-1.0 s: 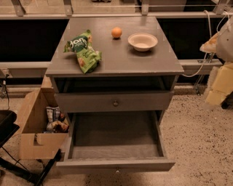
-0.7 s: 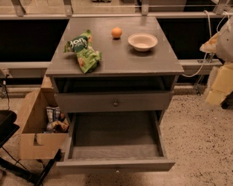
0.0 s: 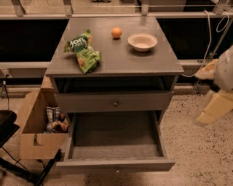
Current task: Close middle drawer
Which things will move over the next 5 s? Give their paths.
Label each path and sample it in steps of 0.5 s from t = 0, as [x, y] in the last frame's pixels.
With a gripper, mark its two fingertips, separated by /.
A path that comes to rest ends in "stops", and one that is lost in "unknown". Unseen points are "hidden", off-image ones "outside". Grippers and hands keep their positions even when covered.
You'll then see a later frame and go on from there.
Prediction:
gray wooden drawer with knob: [115, 142] [115, 142] [115, 142] [115, 142] [115, 142] [115, 142] [115, 142] [115, 141] [115, 141] [115, 136] [115, 131]
robot gripper: [196, 76]/[196, 123] [183, 116]/[183, 137] [174, 150]/[174, 155] [167, 168]/[167, 171] [162, 175]/[162, 177] [146, 176]/[146, 178] [133, 177]/[134, 179] [127, 177]/[128, 179] [122, 176]/[122, 178] [120, 170]/[120, 173] [119, 168]/[120, 170]

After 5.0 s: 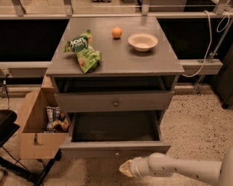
gray wooden drawer with knob: [115, 131] [115, 128] [115, 122] [115, 120] [115, 117] stops
robot gripper: [119, 168]/[120, 170] [117, 159]/[118, 162] [113, 154]/[114, 156] [111, 146]/[112, 148] [110, 141]/[112, 143] [110, 140]/[112, 142] [110, 140]/[112, 142] [118, 142]/[119, 144] [125, 143]/[127, 146] [149, 148]/[150, 151] [173, 153]/[174, 156]

